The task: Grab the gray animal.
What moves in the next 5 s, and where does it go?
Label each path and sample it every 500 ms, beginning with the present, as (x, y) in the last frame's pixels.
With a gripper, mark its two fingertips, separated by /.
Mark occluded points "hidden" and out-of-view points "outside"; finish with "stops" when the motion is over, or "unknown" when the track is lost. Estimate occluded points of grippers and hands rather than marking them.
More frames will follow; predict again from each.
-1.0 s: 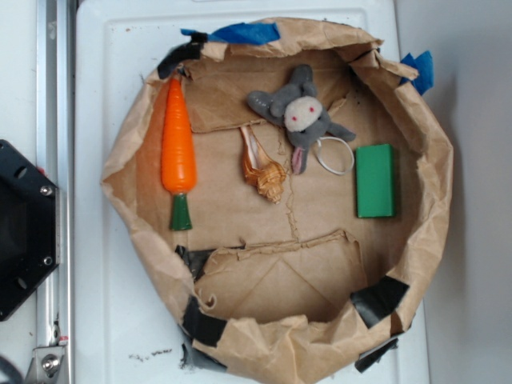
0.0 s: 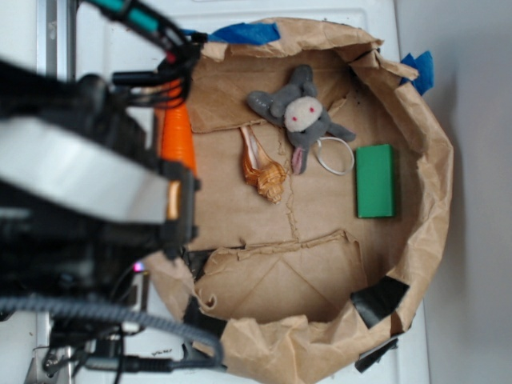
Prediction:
robot's right gripper: (140, 160)/(136, 278) (246, 132)/(210, 234) (309, 115)/(274, 189) (319, 118)/(282, 189) (323, 117)/(284, 186) (324, 105)/(282, 169) (325, 85)/(292, 150) (320, 87)/(294, 155) (318, 95)/(296, 165) (321, 93)/(302, 165) (322, 91)/(307, 163)

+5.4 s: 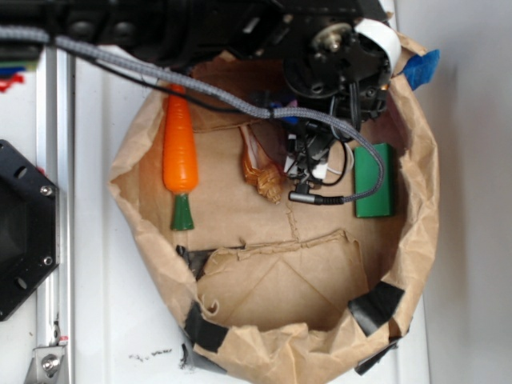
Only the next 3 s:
gray plush animal: (300, 117) (299, 116) (298, 116) (298, 116) (290, 122) (253, 153) (238, 162)
robot's right gripper: (326, 85)/(314, 156) (321, 80)/(309, 149) (312, 88)/(299, 147) (312, 94)/(301, 145) (313, 102)/(303, 157) (267, 120)/(264, 195) (256, 134)/(257, 203)

